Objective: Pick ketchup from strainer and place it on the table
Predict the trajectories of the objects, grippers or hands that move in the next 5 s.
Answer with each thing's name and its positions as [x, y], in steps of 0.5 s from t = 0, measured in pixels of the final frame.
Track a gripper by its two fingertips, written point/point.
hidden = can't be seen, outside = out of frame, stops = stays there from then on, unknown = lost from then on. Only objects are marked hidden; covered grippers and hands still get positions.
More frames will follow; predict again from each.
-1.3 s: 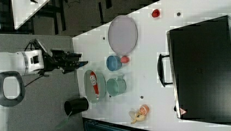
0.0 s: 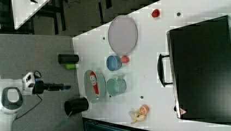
red ketchup bottle: [95, 83] [95, 83] [95, 83] [94, 83] [92, 83] [91, 83] [80, 78] [74, 72] [102, 57] [123, 53] [131, 66]
black robot gripper: [71, 87]/[64, 85] [80, 86]/[74, 86] [88, 86]/[84, 86] [91, 86]/[87, 86] [94, 86]/[91, 86] [97, 85]/[93, 85] [87, 81]/[83, 81] [81, 76]/[77, 76] [110, 63]/[104, 64] [131, 60]/[124, 60] [137, 72]/[132, 72]

